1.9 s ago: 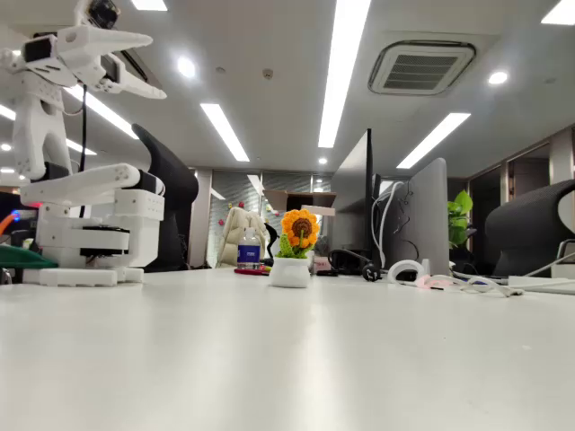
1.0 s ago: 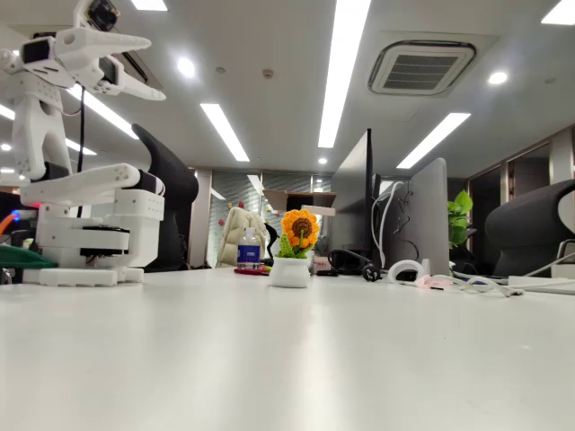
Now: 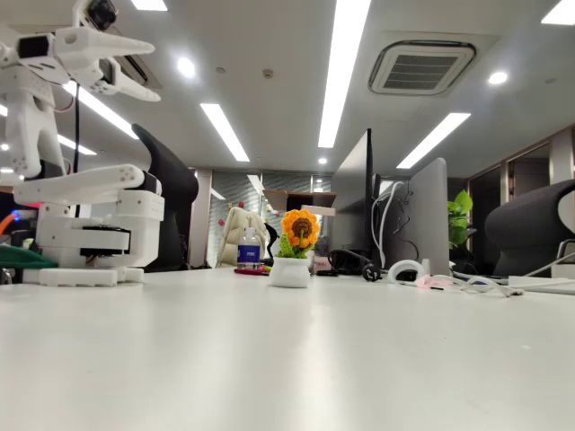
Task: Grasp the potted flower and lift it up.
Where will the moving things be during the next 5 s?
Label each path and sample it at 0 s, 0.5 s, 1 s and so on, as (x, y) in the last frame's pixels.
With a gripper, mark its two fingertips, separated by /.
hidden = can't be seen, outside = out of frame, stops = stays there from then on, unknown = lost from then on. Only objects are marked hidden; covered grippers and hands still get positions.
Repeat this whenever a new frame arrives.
gripper: (152, 53)/(159, 112) (154, 57)/(158, 116) (176, 62)/(171, 119) (226, 79)/(200, 128) (268, 106)/(230, 143) (284, 135)/(242, 163) (297, 173)/(248, 190) (305, 199)/(254, 210) (303, 212)/(253, 219) (302, 221)/(251, 227) (302, 230)/(256, 235)

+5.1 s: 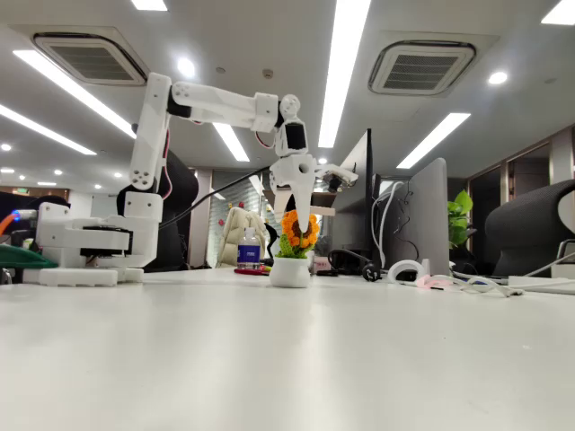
crochet sunflower in white pot: (294, 249) (294, 249) (294, 249) (300, 249) (299, 242) (291, 181) (255, 125) (221, 82) (198, 73) (185, 68) (171, 62)
gripper: (302, 230)/(257, 235) (303, 234)/(266, 238) (304, 237)/(268, 240) (303, 239)/(303, 239) (302, 234)/(302, 234) (291, 173)/(290, 173) (248, 107)/(248, 107) (211, 71)/(211, 71) (187, 65)/(187, 66) (175, 62)/(175, 62) (158, 60)/(158, 60)

